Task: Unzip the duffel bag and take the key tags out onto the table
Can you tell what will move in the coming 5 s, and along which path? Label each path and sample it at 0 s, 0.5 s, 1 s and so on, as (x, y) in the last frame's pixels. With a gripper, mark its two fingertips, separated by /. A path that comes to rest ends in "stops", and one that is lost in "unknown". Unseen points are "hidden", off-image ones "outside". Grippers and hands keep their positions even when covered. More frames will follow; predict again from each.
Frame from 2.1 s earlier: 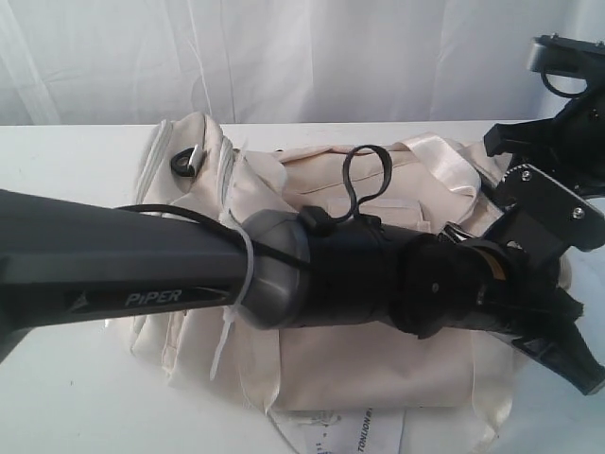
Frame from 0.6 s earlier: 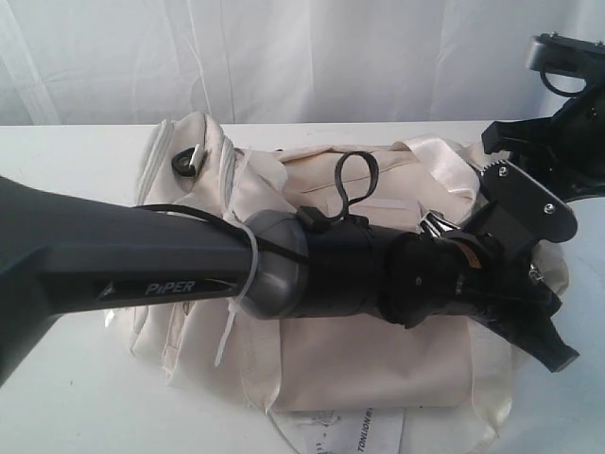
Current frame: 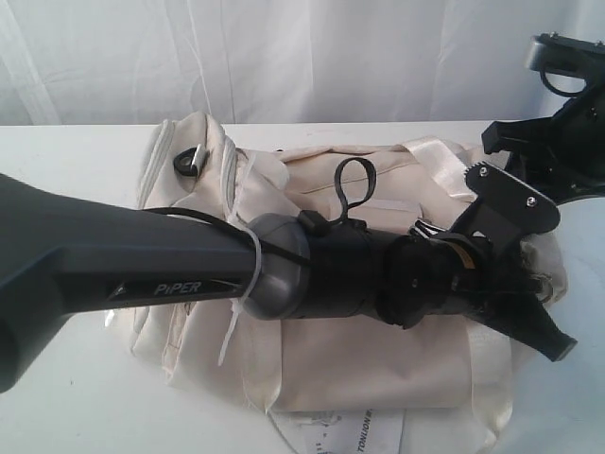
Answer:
robot's left gripper: (531, 284)/(540, 289) (537, 296)/(542, 299) (540, 294)/(544, 296) (521, 278)/(565, 311) (515, 270)/(562, 306) (513, 271)/(560, 308) (509, 277)/(556, 314) (509, 277)/(556, 314) (509, 278)/(556, 314) (525, 292)/(534, 299) (537, 278)/(547, 286)
robot's right gripper: (492, 197)/(529, 203) (492, 197)/(529, 203) (553, 192)/(583, 195) outside (591, 291)/(591, 291) (568, 290)/(568, 290) (561, 288)/(561, 288) (554, 303)/(554, 303) (524, 292)/(524, 292) (534, 286)/(534, 286) (515, 189)/(519, 189)

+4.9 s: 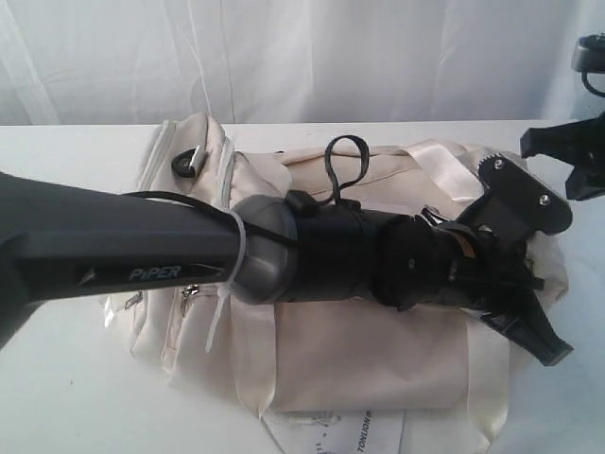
robot's left gripper: (534, 283)/(545, 290) (538, 276)/(548, 284) (536, 279)/(546, 287) (539, 265)/(549, 271) (543, 319)/(549, 323) (476, 331)/(481, 336) (445, 320)/(450, 325) (477, 301)/(483, 305) (482, 304)/(488, 308) stops
robot's right gripper: (565, 193)/(565, 193) (467, 221)/(514, 228) (485, 227)/(488, 227) (486, 221)/(488, 221) (487, 208)/(489, 208) (486, 209)/(488, 209) (478, 211)/(481, 212) (473, 168)/(525, 176) (475, 247)/(532, 262) (467, 239)/(496, 252) (485, 246)/(489, 248)

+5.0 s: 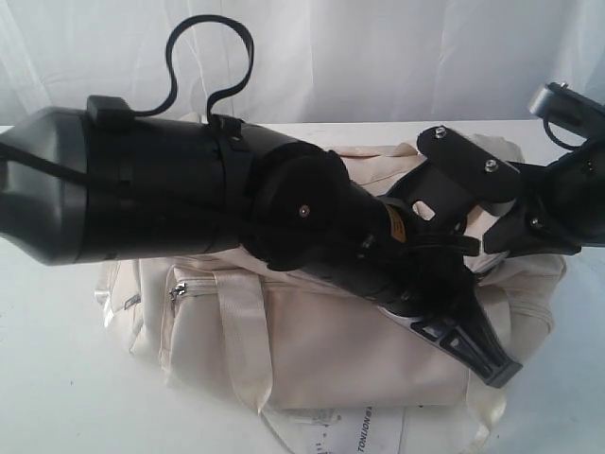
robot's left gripper: (480, 308)/(486, 312) (471, 323)/(477, 328) (455, 320)/(461, 325) (437, 327)/(442, 332) (426, 337)/(431, 342) (454, 305)/(460, 310) (500, 321)/(506, 325) (484, 341)/(489, 347) (436, 323)/(441, 328) (414, 309)/(419, 314) (404, 313)/(409, 319)
robot's right gripper: (485, 246)/(489, 248) (495, 254)/(499, 256) (494, 259)/(498, 261) (491, 265)/(495, 267) (490, 269)/(494, 271) (497, 260)/(501, 262) (502, 255)/(506, 256) (504, 255)/(508, 257) (504, 264)/(508, 265) (494, 267)/(497, 268) (497, 271)/(501, 273)

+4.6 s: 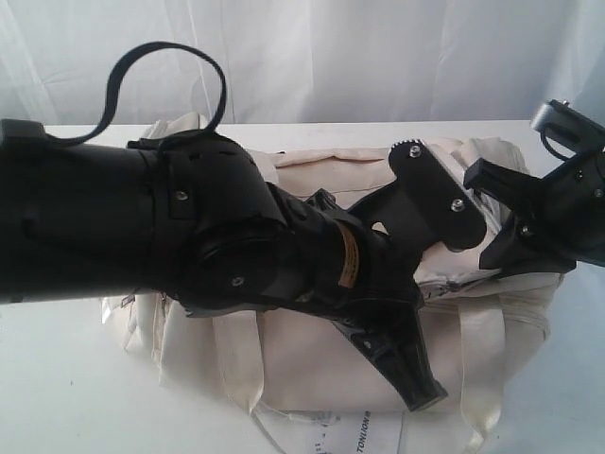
robot's left gripper: (412, 307)/(417, 313) (402, 321)/(406, 327) (397, 319)/(402, 325) (407, 315)/(411, 321) (430, 312)/(435, 318) (408, 324)/(472, 393) (332, 271)/(358, 338) (321, 252)/(345, 311) (339, 286)/(343, 297) (341, 257)/(346, 268) (346, 250)/(351, 261)
robot's right gripper: (494, 267)/(497, 269) (496, 273)/(500, 275) (495, 276)/(499, 278) (486, 240)/(509, 250) (502, 203)/(555, 220) (516, 231)/(573, 248) (456, 282)/(502, 283) (450, 308)/(493, 292) (438, 345)/(476, 318) (425, 324)/(472, 296) (413, 319)/(461, 300)

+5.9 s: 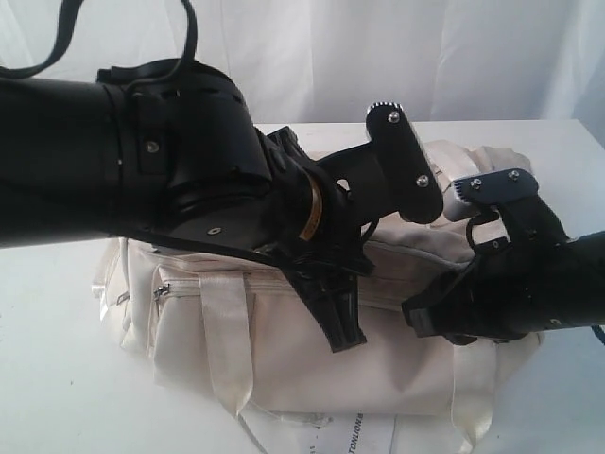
robot's left gripper: (351, 247)/(356, 258) (350, 248)/(355, 258) (350, 249)/(355, 259) (347, 251)/(352, 261) (342, 256)/(347, 267) (342, 258)/(347, 268) (329, 236)/(363, 292) (506, 289)/(569, 359) (523, 294)/(579, 349) (512, 280)/(554, 318) (520, 292)/(542, 312)
robot's right gripper: (404, 315)/(436, 305) (454, 305)/(457, 305) (512, 296)/(515, 296) (536, 271)/(538, 270) (479, 322)/(540, 307) (556, 195)/outside (522, 188)/(589, 183) (497, 187)/(553, 194) (490, 188)/(545, 199) (485, 186)/(539, 199) (481, 190)/(535, 204)

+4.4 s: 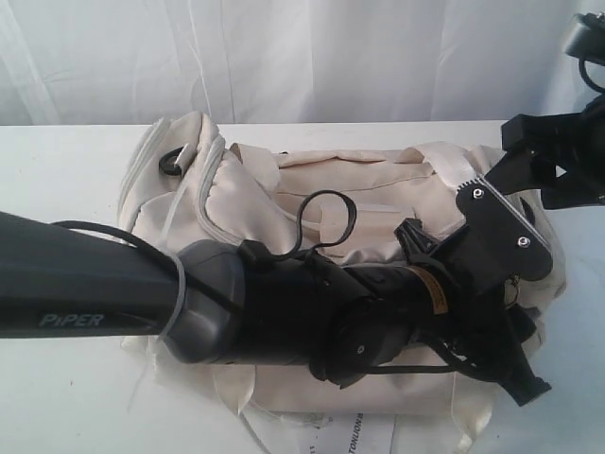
robot's left gripper: (506, 280)/(557, 328) (519, 289)/(545, 313) (519, 310)/(525, 317) (518, 304)/(524, 310) (491, 339)/(497, 346) (458, 359)/(464, 367) (413, 342)/(417, 348) (392, 331)/(396, 337) (451, 289)/(457, 295) (489, 279)/(495, 285) (495, 274)/(500, 279)
robot's right gripper: (486, 186)/(540, 199) (481, 189)/(535, 204) (467, 213)/(518, 231) (471, 237)/(503, 249) (499, 248)/(503, 249) (499, 250)/(502, 251) (497, 248)/(501, 249) (493, 249)/(497, 250) (477, 232)/(525, 249) (459, 240)/(507, 264) (475, 259)/(483, 264)

